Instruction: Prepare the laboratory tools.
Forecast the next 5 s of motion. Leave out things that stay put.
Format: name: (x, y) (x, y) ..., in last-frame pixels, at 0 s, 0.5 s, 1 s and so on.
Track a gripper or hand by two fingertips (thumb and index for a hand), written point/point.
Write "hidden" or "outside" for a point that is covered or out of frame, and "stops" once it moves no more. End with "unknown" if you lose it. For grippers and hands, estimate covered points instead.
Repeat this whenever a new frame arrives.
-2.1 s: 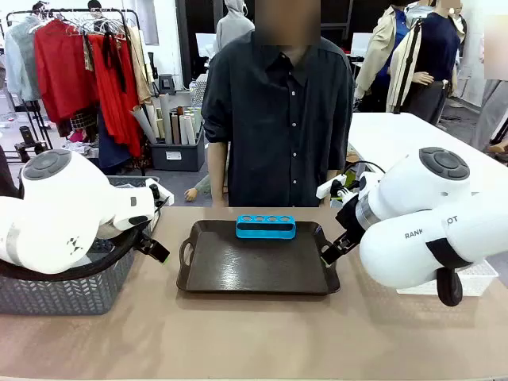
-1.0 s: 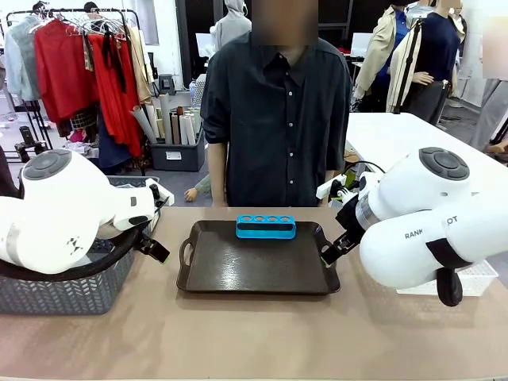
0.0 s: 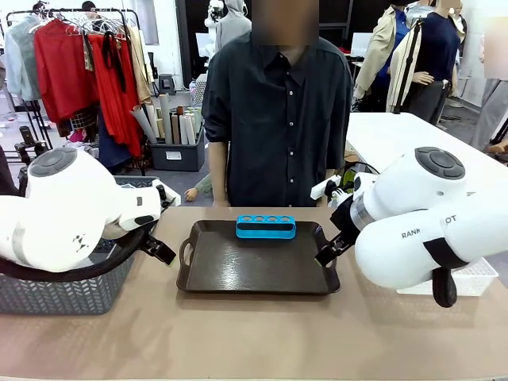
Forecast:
yellow test tube with blue cap: hidden hidden (417, 237) (417, 237) (417, 237) (417, 237) (417, 237) (418, 237) (423, 238) (412, 212) (331, 148)
hand on the right: outside outside outside outside outside (344, 200)/(350, 206) (378, 200)/(387, 203) (413, 233)/(426, 238) (418, 238)/(433, 244) (410, 210)/(424, 215) (332, 136)/(338, 137)
robot's left gripper: (173, 263)/(148, 247) (192, 238)/(170, 225) (187, 197)/(170, 183) (185, 177)/(168, 163) (185, 166)/(167, 154) (187, 165)/(169, 152) (186, 165)/(168, 152) (186, 166)/(168, 154) (134, 151)/(109, 143) (80, 158)/(48, 148) (67, 172)/(33, 164)
robot's right gripper: (341, 244)/(317, 263) (322, 234)/(298, 250) (334, 192)/(314, 205) (346, 154)/(326, 165) (347, 140)/(328, 152) stops

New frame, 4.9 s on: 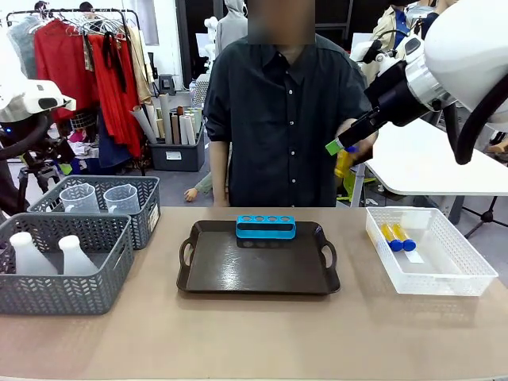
clear plastic measuring cup: (81, 203) (81, 203) (81, 203) (81, 203) (81, 203) (81, 203) (80, 202) (84, 178) (87, 154) (107, 139) (130, 126)
yellow test tube with blue cap: (344, 160) (279, 98) (271, 39) (269, 11) (270, 24) (274, 87) (283, 182) (284, 198) (286, 215) stops
hand on the right: (344, 147)/(353, 152) (283, 94)/(279, 78) (276, 24)/(270, 14) outside outside (266, 75)/(281, 71) (276, 174)/(287, 167) (296, 180)/(306, 177) (315, 185)/(325, 187) (324, 195)/(332, 199) (330, 206)/(336, 212)
hand on the left: (227, 219)/(221, 229) (227, 221)/(221, 230) (224, 221)/(219, 231) (223, 221)/(218, 231) (224, 221)/(218, 231) (225, 221)/(220, 230) (228, 218)/(222, 228) (234, 215)/(228, 225) (240, 212)/(235, 221) stops
robot's left gripper: (67, 172)/(33, 164) (68, 173)/(35, 165) (75, 201)/(45, 193) (80, 205)/(51, 199) (83, 212)/(55, 207) (79, 215)/(62, 213) (71, 215)/(67, 214) (70, 208)/(65, 207) (70, 169)/(66, 168) (95, 124)/(92, 122) (125, 116)/(124, 114)

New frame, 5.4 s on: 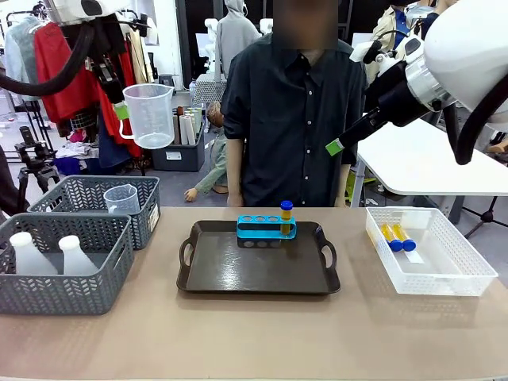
clear plastic measuring cup: (149, 116) (164, 129) (215, 172) (256, 210) (280, 237) (287, 248) stops
yellow test tube with blue cap: (391, 237) (391, 237) (391, 237) (391, 237) (394, 232) (393, 190) (358, 137) (315, 82) (279, 28) (277, 2) (278, 2)
hand on the right: (335, 214)/(340, 222) (353, 205)/(360, 211) (386, 199)/(396, 202) (388, 233)/(401, 234) (391, 230)/(409, 233) (389, 181)/(407, 182) (355, 123)/(368, 121) (312, 66)/(322, 61) (275, 13)/(281, 3) outside outside
hand on the left: (242, 214)/(237, 223) (236, 210)/(231, 220) (235, 210)/(229, 219) (233, 212)/(227, 221) (232, 213)/(226, 222) (230, 215)/(224, 224) (228, 217)/(223, 227) (227, 220)/(222, 229) stops
robot's left gripper: (125, 117)/(124, 115) (142, 132)/(141, 130) (194, 174)/(194, 171) (235, 206)/(235, 203) (260, 235)/(261, 232) (267, 246)/(268, 243) (268, 246)/(269, 242) (266, 248)/(269, 235) (264, 238)/(269, 218) (244, 217)/(250, 198) (207, 155)/(200, 137)

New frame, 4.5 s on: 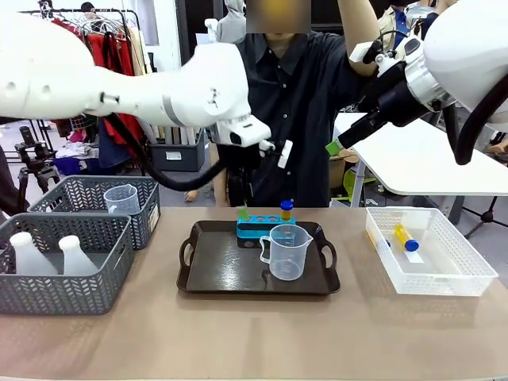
white conical flask: (78, 262) (78, 262) (78, 262) (78, 262) (78, 262) (78, 262) (78, 262) (78, 262) (78, 262) (77, 262) (79, 249)
yellow test tube with blue cap: (277, 2) (278, 2) (272, 70) (267, 172) (270, 201) (273, 218) stops
yellow test tube with blue cap: (406, 237) (406, 237) (406, 237) (406, 237) (406, 237) (406, 237) (405, 237) (405, 237) (404, 237) (400, 224) (384, 192)
hand on the right: outside outside (271, 55)/(269, 41) (268, 164)/(264, 154) (270, 189)/(272, 188) (289, 200)/(295, 206) (326, 203)/(336, 207) (356, 219)/(369, 223) (386, 235)/(402, 240) (394, 225)/(411, 228) (380, 188)/(394, 187)
hand on the left: (228, 221)/(222, 231) (229, 221)/(224, 231) (229, 220)/(224, 230) (230, 218)/(224, 228) (232, 215)/(226, 224) (238, 212)/(232, 221) (243, 210)/(237, 220) (240, 209)/(235, 219) (238, 208)/(232, 218) (234, 209)/(228, 219) (230, 212)/(224, 221)
robot's left gripper: (244, 217)/(250, 198) (207, 155)/(200, 137) (155, 116)/(131, 96) (121, 126)/(86, 112) (125, 125)/(90, 112) (114, 133)/(75, 124) (98, 179)/(55, 179) (95, 232)/(54, 233) (91, 243)/(50, 244) (84, 248)/(60, 249) (81, 244)/(63, 244)

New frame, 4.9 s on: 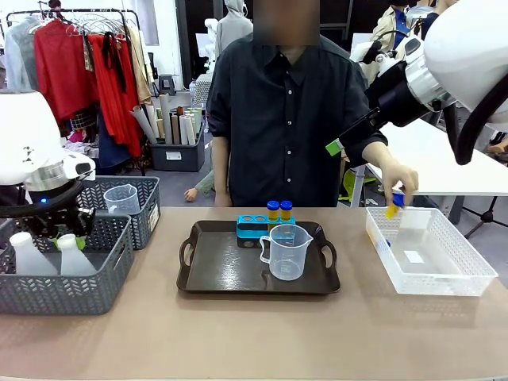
white conical flask: (75, 261) (93, 202) (110, 142) (129, 112) (149, 101) (166, 112) (194, 156) (211, 185) (212, 181) stops
yellow test tube with blue cap: (395, 206) (344, 137) (294, 69) (274, 27) (275, 2) (278, 13) (264, 98) (257, 168) (258, 203) (259, 214) (260, 217)
hand on the right: (390, 202)/(406, 203) (341, 131)/(350, 124) (293, 59)/(294, 44) outside outside outside (262, 102)/(256, 94) (257, 157)/(252, 151) (260, 192)/(254, 191) (279, 180)/(284, 185) (310, 183)/(321, 191)
robot's left gripper: (81, 247)/(64, 247) (76, 212)/(58, 213) (98, 119)/(80, 116) (150, 80)/(133, 75) (156, 78)/(140, 74) (172, 92)/(158, 87) (204, 135)/(193, 130) (221, 170)/(212, 166) (218, 161)/(208, 157) stops

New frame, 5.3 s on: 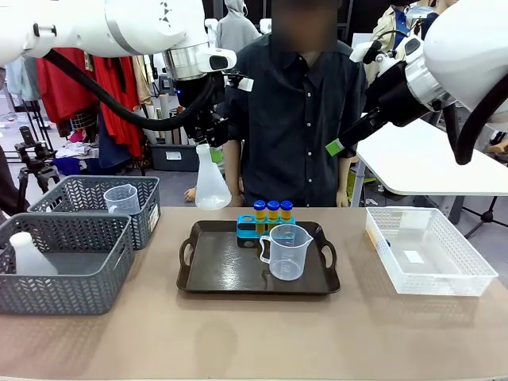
white conical flask: (212, 180) (214, 184) (220, 210) (226, 233) (233, 246) (235, 244) stops
orange test tube with blue cap: (379, 238) (379, 238) (379, 238) (379, 238) (380, 238) (382, 237) (389, 224) (395, 211) (356, 159) (304, 104) (279, 69)
hand on the right: (337, 206)/(342, 214) (329, 213)/(333, 221) (325, 208)/(331, 214) (337, 203)/(343, 204) (371, 192)/(379, 198) (379, 231)/(395, 242) (385, 224)/(401, 229) (391, 217)/(407, 215) (354, 148)/(364, 150) (297, 97)/(304, 84) (273, 61)/(279, 44)
hand on the left: (242, 212)/(237, 221) (241, 214)/(236, 223) (236, 213)/(230, 222) (233, 213)/(228, 222) (234, 212)/(228, 222) (236, 211)/(230, 221) (233, 212)/(228, 221) (231, 212)/(225, 221) (226, 215)/(221, 225) (221, 220)/(216, 230) (219, 222)/(214, 232)
robot's left gripper: (218, 161)/(209, 157) (220, 165)/(211, 161) (229, 192)/(221, 187) (237, 217)/(229, 212) (244, 232)/(237, 226) (246, 231)/(238, 224) (246, 230)/(237, 222) (249, 228)/(232, 213) (250, 227)/(231, 211) (250, 228)/(232, 213) (252, 218)/(234, 204)

